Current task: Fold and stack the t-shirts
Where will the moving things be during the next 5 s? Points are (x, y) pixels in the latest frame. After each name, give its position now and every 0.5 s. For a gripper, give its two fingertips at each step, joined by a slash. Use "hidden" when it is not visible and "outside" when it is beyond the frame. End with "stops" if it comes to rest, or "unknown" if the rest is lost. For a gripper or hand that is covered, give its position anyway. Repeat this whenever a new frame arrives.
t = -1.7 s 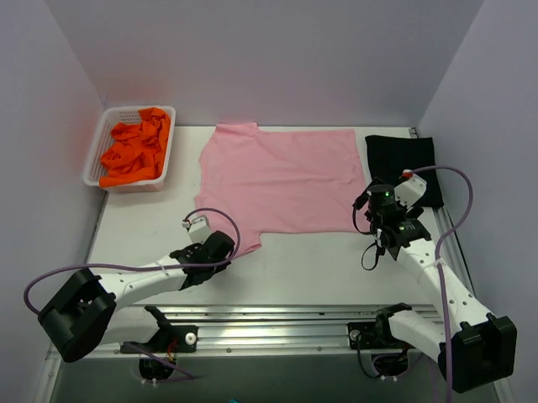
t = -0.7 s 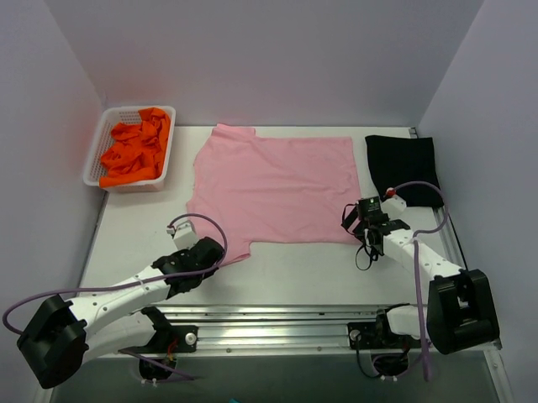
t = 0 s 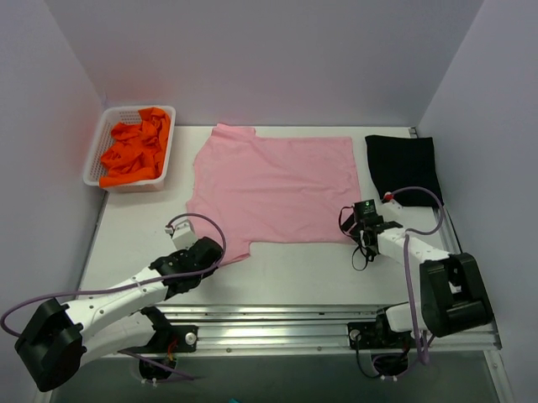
pink t-shirt: (271, 192) (271, 195) (271, 199) (272, 195) (274, 187) (274, 187) (274, 187) (274, 184) (274, 180) (272, 187) (267, 197)
robot's left gripper: (208, 264)/(208, 264) (206, 266)/(206, 266) (203, 261)/(203, 261) (206, 224)/(206, 224) (197, 184)/(218, 172) (184, 169)/(207, 156) (193, 234)/(216, 222) (194, 247)/(216, 233) (201, 232)/(211, 226) (204, 227)/(204, 227) (198, 234)/(198, 234)
robot's right gripper: (350, 230)/(368, 245) (359, 237)/(360, 238) (365, 236)/(367, 237) (360, 217)/(362, 219) (346, 179)/(362, 193) (343, 162)/(366, 180) (351, 209)/(375, 227) (346, 207)/(368, 225) (359, 206)/(360, 207) (356, 203)/(357, 204) (350, 224)/(352, 225)

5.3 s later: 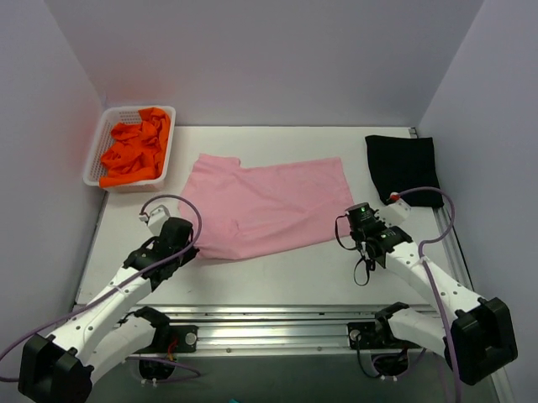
robot's left gripper: (191, 249)/(191, 249) (181, 249)/(206, 235) (183, 170)/(205, 158) (184, 151)/(203, 140) (186, 157)/(205, 147) (190, 169)/(209, 161) (193, 167)/(197, 166) (195, 166)/(195, 166) (197, 162)/(197, 162) stops
robot's right gripper: (362, 232)/(364, 233) (340, 205)/(367, 224) (320, 152)/(346, 166) (321, 154)/(346, 168) (326, 158)/(349, 172) (334, 163)/(356, 178) (335, 162)/(357, 178) (327, 154)/(348, 169) (321, 149)/(342, 162) (323, 154)/(335, 161) (328, 160)/(330, 161)

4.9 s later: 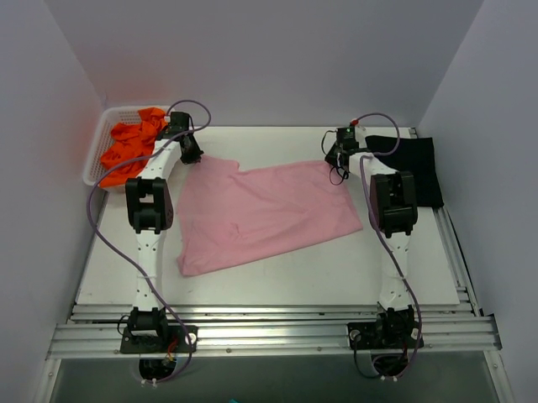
pink t-shirt: (261, 212) (260, 211) (260, 211) (263, 217) (266, 223) stops
robot's left gripper: (199, 161)/(199, 161) (196, 151)/(196, 151) (199, 153)/(199, 153) (195, 173)/(195, 173) (174, 219)/(200, 209) (197, 213)/(219, 204) (214, 210)/(232, 202) (223, 207)/(232, 203) (232, 208)/(232, 208) (233, 204)/(233, 204) (216, 246)/(242, 246)
robot's right gripper: (328, 160)/(330, 161) (329, 159)/(330, 159) (331, 153)/(332, 154) (343, 170)/(344, 171) (351, 177)/(374, 194) (340, 170)/(365, 186) (341, 170)/(366, 185) (341, 174)/(365, 189) (341, 176)/(365, 191) stops

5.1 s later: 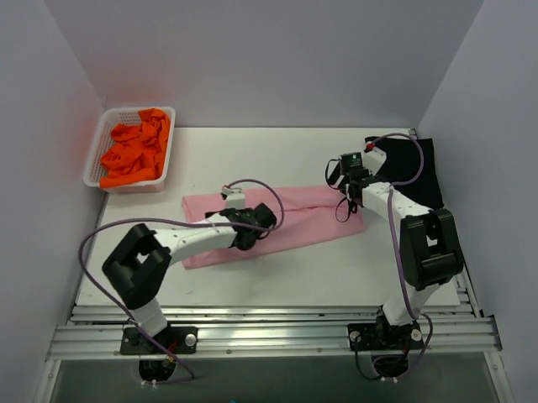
pink t-shirt: (267, 223) (267, 223) (267, 223) (267, 224) (267, 224) (270, 217) (274, 208) (264, 209) (250, 215) stops
robot's left gripper: (210, 236)/(236, 233) (220, 201)/(244, 196) (230, 216)/(252, 213) (232, 236)/(256, 236) (208, 214)/(233, 208) (212, 218)/(232, 212) (227, 195)/(227, 195) (243, 166)/(243, 166) (244, 157)/(259, 153) (208, 94)/(234, 90) (210, 183)/(234, 178)
robot's right gripper: (338, 180)/(363, 195) (338, 180)/(363, 194) (338, 180)/(363, 194) (338, 180)/(363, 194) (337, 180)/(362, 194) (339, 185)/(358, 195) (336, 199)/(337, 199) (303, 236)/(304, 237) (253, 252)/(280, 255) (287, 167)/(290, 168) (264, 154)/(265, 154)

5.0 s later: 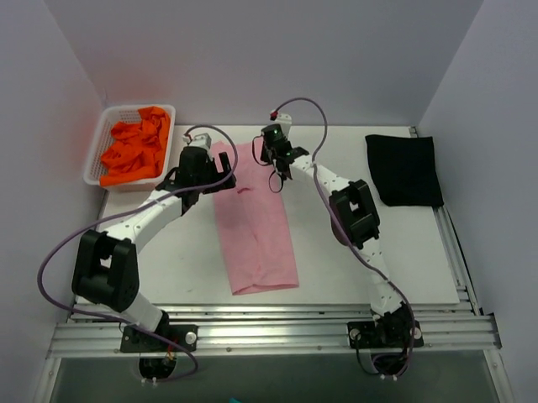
pink t-shirt: (252, 217) (254, 215) (266, 206) (273, 196) (266, 204) (273, 198) (276, 201) stops
robot's left gripper: (210, 184)/(234, 179) (207, 185)/(232, 179) (208, 188)/(232, 182) (209, 189)/(233, 182) (207, 187)/(231, 181) (208, 187)/(231, 182) (208, 183)/(232, 178) (210, 181)/(235, 174) (211, 255)/(234, 246) (227, 260)/(249, 253) (232, 258)/(250, 253)
robot's right gripper: (266, 153)/(267, 153) (252, 165)/(253, 165) (290, 158)/(291, 159) (276, 151)/(277, 151) (277, 156)/(278, 157) (285, 153)/(286, 154) (263, 154)/(288, 156) (265, 143)/(297, 145) (291, 254)/(321, 262) (291, 271)/(315, 279) (286, 269)/(294, 272)

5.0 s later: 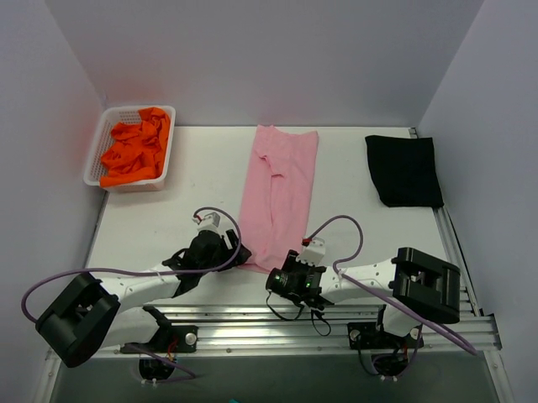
pink t-shirt: (277, 201) (277, 201) (276, 212) (275, 204) (277, 189) (277, 187) (277, 188) (277, 189) (277, 189) (276, 191) (273, 195)
robot's left gripper: (232, 258)/(250, 253) (246, 259)/(246, 259) (244, 273)/(244, 273) (244, 248)/(244, 248) (249, 205)/(249, 205) (247, 182)/(261, 175) (219, 153)/(241, 140) (217, 231)/(238, 220) (237, 224)/(256, 214) (251, 218)/(252, 218) (247, 221)/(247, 221)
robot's right gripper: (285, 269)/(294, 272) (290, 272)/(292, 272) (301, 287)/(303, 288) (304, 247)/(306, 248) (314, 209)/(316, 210) (300, 178)/(316, 185) (311, 130)/(341, 143) (318, 219)/(346, 231) (310, 217)/(336, 229) (303, 208)/(327, 220) (299, 225)/(310, 229)

